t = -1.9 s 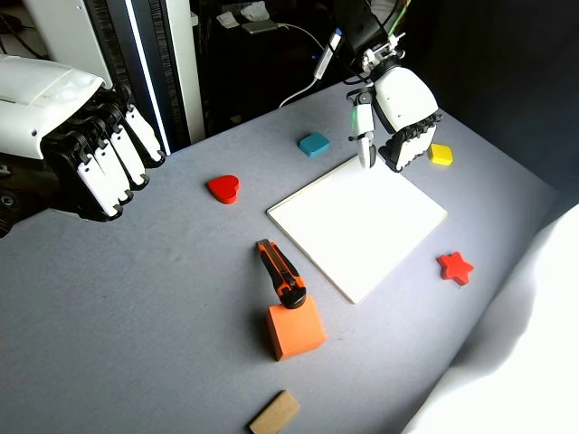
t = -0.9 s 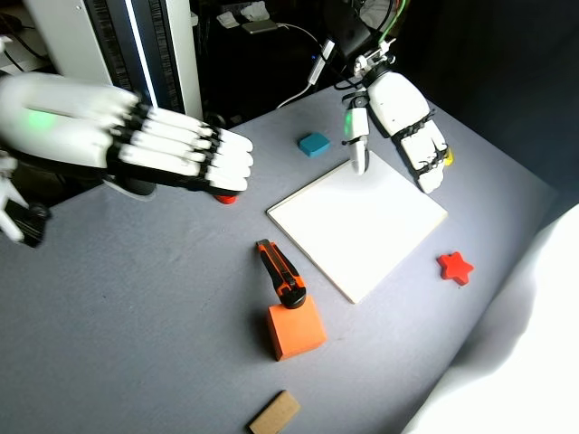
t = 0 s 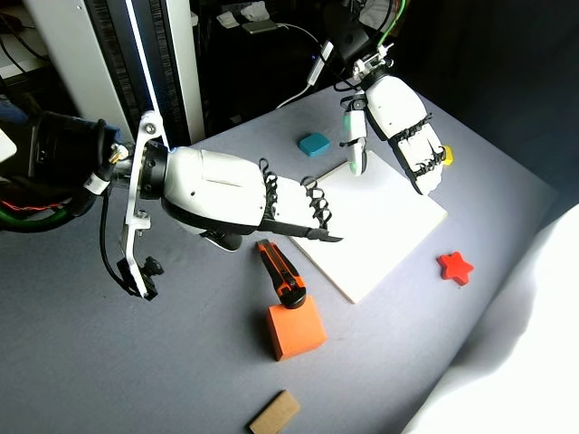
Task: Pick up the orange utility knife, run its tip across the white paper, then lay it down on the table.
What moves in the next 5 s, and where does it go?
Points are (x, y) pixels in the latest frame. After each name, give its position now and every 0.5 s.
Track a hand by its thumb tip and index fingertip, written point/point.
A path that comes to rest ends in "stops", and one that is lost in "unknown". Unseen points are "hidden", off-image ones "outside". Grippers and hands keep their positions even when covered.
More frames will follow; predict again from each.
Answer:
orange and black utility knife: (281, 274) (281, 274) (281, 274) (282, 273) (283, 271) (285, 268) hidden hidden hidden hidden (349, 215)
orange cube: (296, 329) (296, 329) (296, 329) (296, 329) (295, 329) (294, 330) (267, 343) (254, 343) stops
left robot hand: (235, 246)/(327, 206) (234, 247)/(308, 218) (256, 269)/(326, 242) (265, 274)/(330, 252) (270, 277)/(322, 256) (276, 281)/(315, 260) (275, 290)/(294, 269) (278, 282)/(286, 261) (296, 274)/(310, 249) (334, 256)/(336, 224) (363, 242)/(357, 207)

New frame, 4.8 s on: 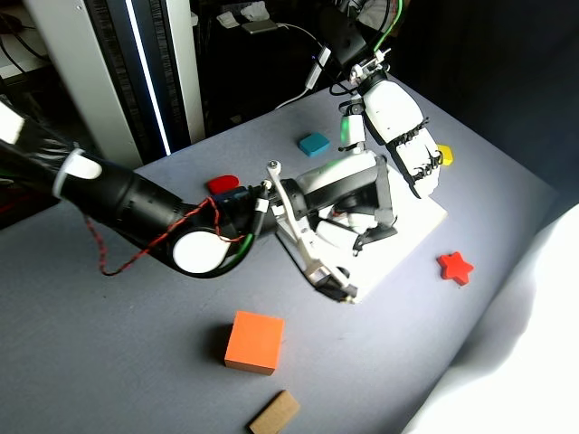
orange and black utility knife: (347, 215) (354, 214) (361, 214) (361, 215) (350, 222) (340, 228) (337, 229) hidden hidden (245, 250) (247, 254)
left robot hand: (360, 243)/(355, 207) (368, 240)/(362, 206) (377, 237)/(369, 205) (378, 237)/(368, 206) (366, 243)/(356, 213) (354, 250)/(347, 218) (335, 260)/(335, 226) (297, 274)/(312, 242) (257, 277)/(276, 245) (225, 279)/(254, 247) (231, 275)/(283, 247)

